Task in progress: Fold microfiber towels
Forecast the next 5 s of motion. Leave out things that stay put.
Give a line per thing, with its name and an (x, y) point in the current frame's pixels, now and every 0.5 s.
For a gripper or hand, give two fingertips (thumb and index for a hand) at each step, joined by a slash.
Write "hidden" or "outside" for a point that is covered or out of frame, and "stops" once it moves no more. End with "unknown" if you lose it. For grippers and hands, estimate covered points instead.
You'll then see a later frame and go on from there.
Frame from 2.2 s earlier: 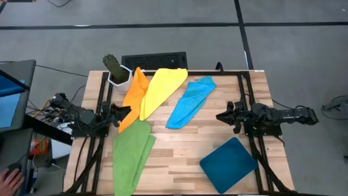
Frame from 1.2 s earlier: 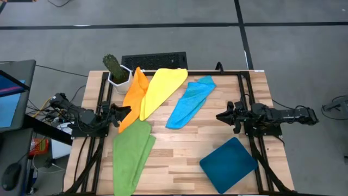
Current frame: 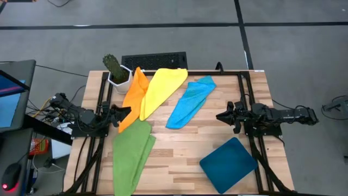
hand on the right: outside outside outside outside outside outside (215, 194)/(213, 185) (213, 192)/(213, 183) (216, 188)/(212, 174) (209, 192)/(207, 179) (206, 194)/(203, 183)
robot's left gripper: (131, 108)/(132, 110) (130, 105)/(130, 107) (128, 102)/(127, 101) (125, 94)/(124, 94) (139, 98)/(140, 100) (142, 99)/(144, 101) (142, 99)/(145, 101) (142, 100)/(145, 102) (142, 100)/(145, 102) (142, 98)/(145, 100) (143, 97)/(145, 99)
robot's right gripper: (216, 118)/(216, 116) (217, 113)/(216, 111) (220, 99)/(220, 98) (225, 90)/(226, 89) (209, 78)/(211, 76) (193, 77)/(195, 71) (189, 84)/(191, 78) (191, 83)/(192, 77) (192, 76)/(192, 70) (192, 86)/(191, 79) (189, 87)/(188, 81)

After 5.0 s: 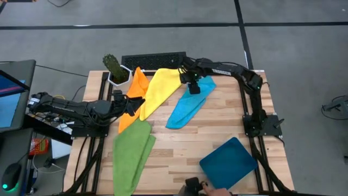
light blue microfiber towel: (191, 102) (191, 102) (191, 102) (191, 102) (191, 102) (191, 102) (190, 103) (186, 108) (178, 115) (177, 116) (172, 121)
robot's left gripper: (143, 97)/(145, 99) (154, 112)/(158, 114) (167, 121)/(172, 124) (161, 124)/(168, 126) (163, 125)/(170, 127) (164, 126)/(167, 127) (166, 127)/(166, 127) (155, 134)/(155, 134) (147, 142)/(147, 142) (146, 142)/(146, 142) (142, 149)/(142, 149)
robot's right gripper: (189, 87)/(188, 81) (198, 81)/(199, 75) (205, 75)/(206, 69) (207, 78)/(208, 72) (207, 78)/(208, 72) (207, 79)/(208, 73) (207, 79)/(207, 73) (194, 84)/(195, 78) (179, 97)/(180, 91) (177, 99)/(177, 93) (175, 105)/(175, 99)

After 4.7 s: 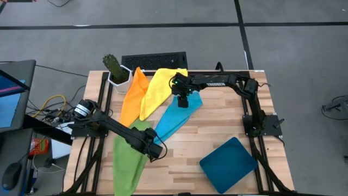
light blue microfiber towel: (176, 117) (169, 125) (167, 128) (165, 131) (163, 133) (163, 127) (166, 106) (177, 82) (184, 72) (188, 72) (186, 88)
robot's left gripper: (144, 144)/(144, 144) (140, 152)/(140, 152) (136, 163)/(136, 163) (136, 163)/(136, 163) (136, 163)/(136, 163) (136, 162)/(136, 162) (136, 126)/(136, 126) (137, 87)/(137, 87) (142, 58)/(142, 58) (148, 77)/(148, 77) (148, 107)/(148, 107)
robot's right gripper: (178, 99)/(178, 94) (171, 109)/(170, 102) (166, 110)/(166, 103) (163, 112)/(163, 106) (162, 112)/(162, 108) (160, 98)/(160, 97) (182, 65)/(182, 65) (209, 51)/(209, 51) (225, 45)/(225, 45) (226, 65)/(226, 64) (217, 99)/(217, 99)

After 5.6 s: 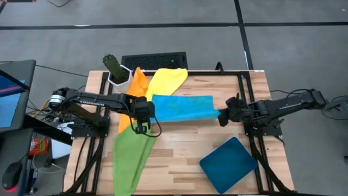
robot's left gripper: (149, 118)/(149, 118) (150, 105)/(150, 105) (151, 102)/(151, 102) (150, 98)/(150, 98) (149, 96)/(149, 96) (150, 97)/(150, 97) (151, 96)/(151, 96) (151, 97)/(152, 99) (156, 89)/(159, 95) (159, 107)/(160, 110) (157, 108)/(157, 108)
robot's right gripper: (219, 110)/(219, 110) (218, 102)/(218, 101) (215, 99)/(215, 99) (213, 98)/(213, 98) (212, 98)/(212, 98) (212, 96)/(212, 95) (212, 94)/(213, 94) (210, 95)/(213, 93) (209, 97)/(214, 95) (201, 110)/(203, 109) (207, 112)/(207, 112)

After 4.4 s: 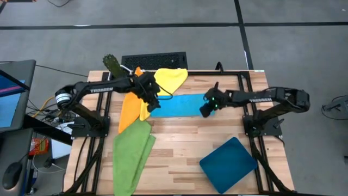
robot's left gripper: (159, 104)/(160, 108) (157, 108)/(157, 109) (157, 110)/(157, 110) (157, 112)/(157, 112) (158, 116)/(158, 116) (158, 116)/(158, 116) (161, 115)/(161, 115) (161, 114)/(161, 115) (165, 112)/(165, 113) (176, 116)/(176, 116) (177, 117)/(177, 117)
robot's right gripper: (202, 108)/(205, 106) (206, 111)/(206, 110) (211, 115)/(211, 115) (212, 115)/(212, 115) (212, 116)/(212, 115) (213, 114)/(213, 114) (200, 108)/(200, 108) (187, 116)/(187, 116) (187, 114)/(187, 114) (193, 113)/(193, 112) (196, 114)/(196, 114)

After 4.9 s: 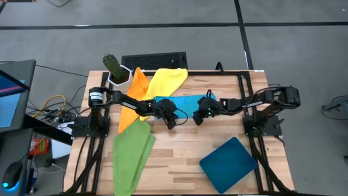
light blue microfiber towel: (185, 106) (185, 106) (185, 106) (185, 106) (185, 106) (186, 107) (186, 107) (183, 107) (180, 107) (176, 107) (176, 107)
robot's left gripper: (178, 117)/(178, 117) (177, 117)/(177, 117) (178, 117)/(178, 117) (183, 115)/(183, 115) (189, 111)/(189, 111) (189, 111)/(189, 111) (186, 109)/(186, 109) (181, 110)/(181, 110) (179, 112)/(179, 112) (176, 111)/(176, 111) (175, 109)/(175, 109)
robot's right gripper: (194, 113)/(194, 113) (199, 115)/(200, 114) (212, 114)/(213, 113) (215, 113)/(216, 113) (217, 115)/(223, 113) (217, 115)/(221, 114) (216, 115)/(216, 114) (204, 112)/(204, 112) (190, 113)/(190, 113) (184, 114)/(184, 114) (181, 114)/(182, 113)

